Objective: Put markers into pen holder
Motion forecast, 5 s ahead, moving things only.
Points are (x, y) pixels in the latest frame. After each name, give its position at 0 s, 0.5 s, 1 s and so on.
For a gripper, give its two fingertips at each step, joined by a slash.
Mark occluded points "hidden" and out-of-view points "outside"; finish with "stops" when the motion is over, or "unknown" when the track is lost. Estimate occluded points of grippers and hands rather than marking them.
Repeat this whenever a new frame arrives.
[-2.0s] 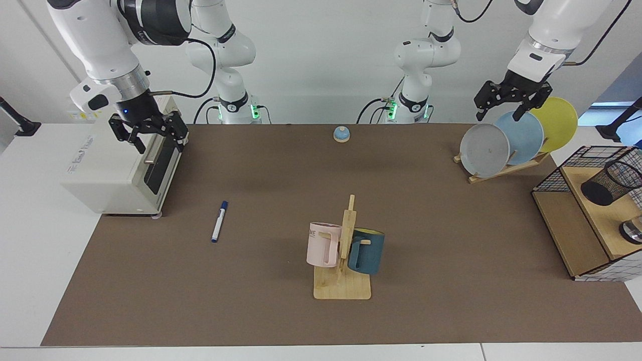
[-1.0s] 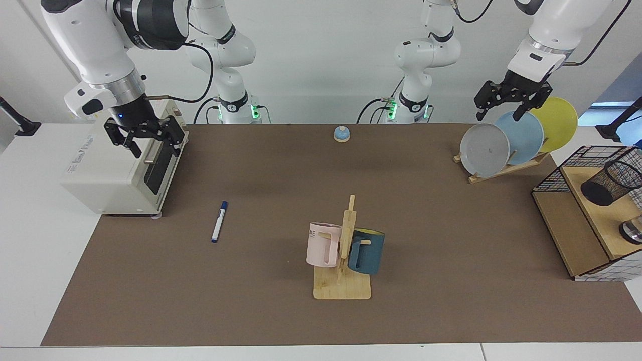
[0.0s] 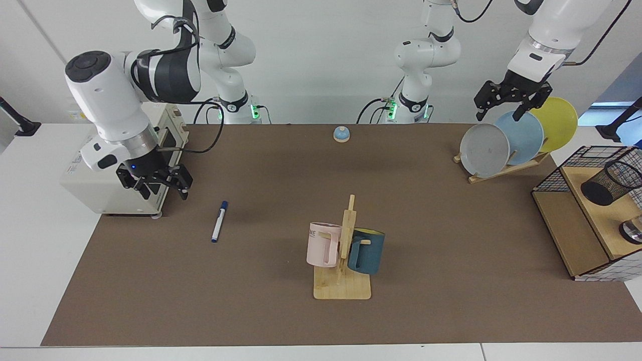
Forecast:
white marker with blue cap: (219, 222) (219, 222) (219, 222) (219, 222) (219, 222) (218, 222) (216, 222) (216, 222) (218, 223) (211, 198) (229, 189)
robot's left gripper: (480, 118)/(514, 118) (480, 118)/(514, 118) (480, 118)/(514, 118) (480, 118)/(514, 118) (480, 118)/(514, 118) (480, 118)/(514, 118) (480, 118)/(514, 118) (480, 118)/(514, 118) (480, 118)/(514, 118) (480, 118)/(514, 118) (460, 113)/(493, 116)
robot's right gripper: (150, 199)/(185, 200) (178, 227)/(209, 228) (187, 235)/(216, 235) (195, 235)/(223, 236) (196, 236)/(224, 237) (203, 238)/(220, 238) (209, 238)/(214, 239) (209, 238)/(214, 239) (208, 239)/(213, 240) (200, 214)/(205, 215) (216, 206)/(220, 209)

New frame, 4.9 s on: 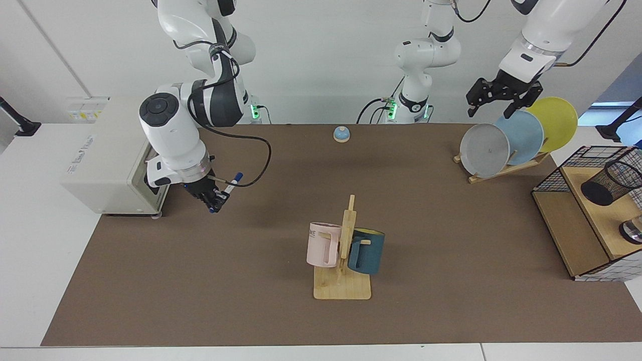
white marker with blue cap: (226, 193) (247, 170) (277, 152) (300, 143) (313, 136) (321, 125) (326, 119) (327, 118) (329, 120) (335, 125) (354, 135)
robot's left gripper: (470, 114)/(504, 116) (424, 105)/(456, 113) (400, 100)/(423, 123) (356, 97)/(371, 124) (332, 92)/(348, 120) (328, 98)/(342, 125) (331, 104)/(343, 127) (332, 112)/(337, 122) (332, 112)/(337, 122) (333, 116)/(336, 120) (356, 130)/(360, 135)
robot's right gripper: (213, 208)/(218, 210) (229, 185)/(233, 188) (258, 165)/(261, 169) (283, 151)/(285, 156) (294, 146)/(296, 151) (302, 135)/(305, 139) (305, 130)/(308, 134) (306, 129)/(309, 134) (311, 128)/(314, 132) (310, 129)/(313, 133) (267, 130)/(285, 148)

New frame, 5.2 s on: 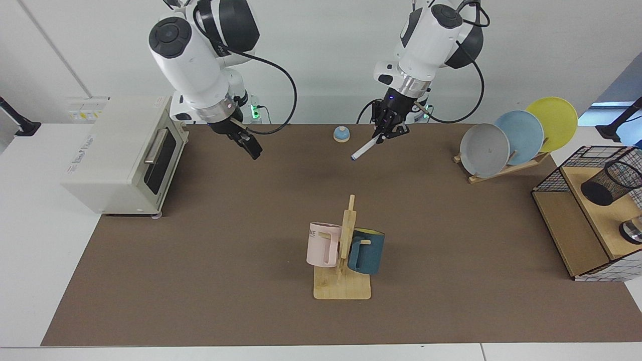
white marker with blue cap: (372, 142) (428, 156) (489, 160) (556, 172) (615, 172) hidden hidden (633, 173) (622, 184) stops
robot's left gripper: (376, 139)/(380, 142) (432, 151)/(435, 155) (493, 156)/(494, 160) (561, 168)/(561, 173) outside outside outside outside outside (592, 126)/(625, 146) (592, 126)/(625, 146)
robot's right gripper: (232, 140)/(254, 158) (182, 150)/(211, 160) (165, 153)/(195, 159) (166, 151)/(196, 157) (166, 152)/(195, 157) (166, 142)/(195, 148) (166, 135)/(195, 140) stops

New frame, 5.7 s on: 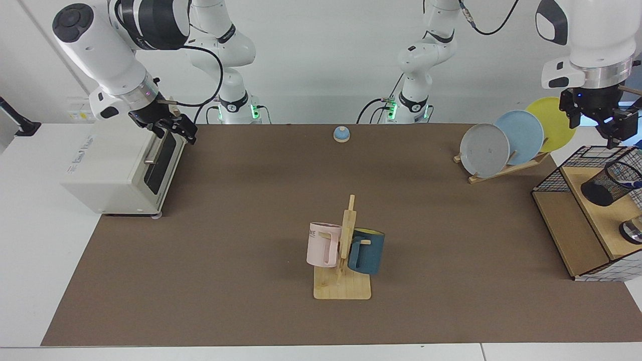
robot's left gripper: (577, 127)/(613, 145) (573, 127)/(610, 145) (573, 127)/(610, 145) (556, 129)/(594, 145) (556, 129)/(594, 145) (543, 130)/(583, 145) (541, 130)/(581, 145) (541, 130)/(581, 145) (534, 131)/(575, 145) stops
robot's right gripper: (164, 137)/(193, 143) (165, 137)/(194, 143) (166, 137)/(196, 143) (164, 141)/(195, 144) (153, 147)/(186, 151) stops

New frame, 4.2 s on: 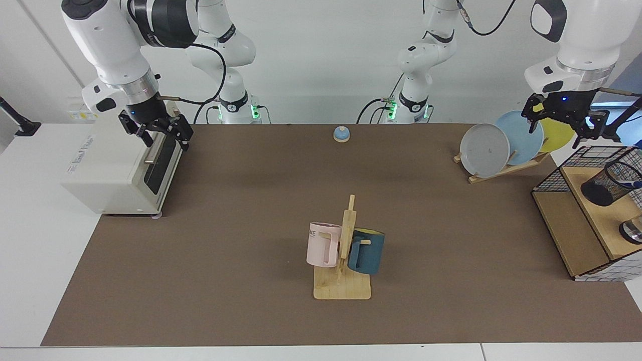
robot's left gripper: (534, 131)/(575, 145) (534, 131)/(575, 144) (534, 131)/(575, 144) (532, 132)/(574, 143) (532, 132)/(574, 142) (532, 132)/(574, 142) (531, 133)/(574, 141) (525, 130)/(569, 131) (511, 133)/(551, 133) (477, 143)/(513, 144) (474, 150)/(508, 151)

